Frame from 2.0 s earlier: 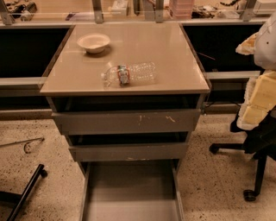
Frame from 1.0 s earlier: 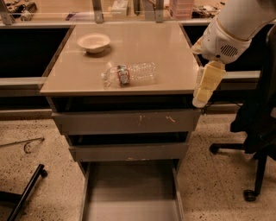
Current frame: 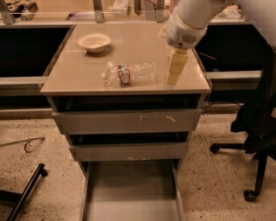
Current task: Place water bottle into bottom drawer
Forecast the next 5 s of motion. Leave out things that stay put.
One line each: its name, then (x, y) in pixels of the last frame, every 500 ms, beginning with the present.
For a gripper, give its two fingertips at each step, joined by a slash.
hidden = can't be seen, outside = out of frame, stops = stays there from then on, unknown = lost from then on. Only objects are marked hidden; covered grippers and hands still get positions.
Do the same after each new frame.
clear plastic water bottle: (130, 74) (130, 74) (130, 74) (130, 74) (130, 74) (130, 74) (130, 74) (129, 74) (129, 76) (129, 87) (129, 98)
robot gripper with yellow fingers: (169, 86)/(159, 35) (155, 84)/(143, 37) (149, 83)/(137, 37) (145, 85)/(133, 41) (144, 87)/(133, 48) (141, 88)/(132, 53) (137, 84)/(131, 63) (135, 80)/(132, 68) (135, 83)/(132, 69) (135, 95)/(131, 77) (135, 106)/(130, 87)

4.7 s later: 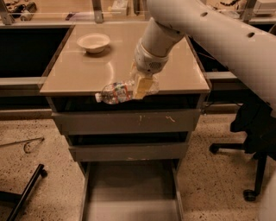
clear plastic water bottle: (129, 91) (129, 101) (131, 113) (134, 133) (133, 146) (131, 156) (128, 166) (127, 174) (127, 174) (131, 178) (136, 183)
robot gripper with yellow fingers: (135, 99)/(130, 80) (136, 110)/(130, 91) (136, 121)/(132, 104) (139, 142)/(136, 126) (137, 155)/(135, 140) (134, 164)/(132, 150) (131, 174)/(129, 160) (129, 181)/(128, 168) (129, 182)/(128, 168) (133, 186)/(133, 172) (136, 190)/(139, 177)

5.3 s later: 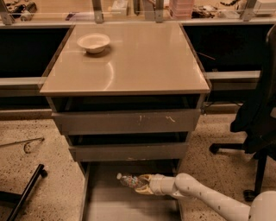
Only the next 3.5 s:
clear plastic water bottle: (135, 183) (135, 185) (136, 189) (137, 192) (137, 194) stops
robot gripper with yellow fingers: (135, 190)/(138, 177) (135, 193)/(138, 180) (137, 197)/(140, 184) (138, 200)/(140, 188) (139, 201)/(141, 189) (139, 201)/(141, 189) (139, 201)/(141, 189) (140, 202)/(142, 187)

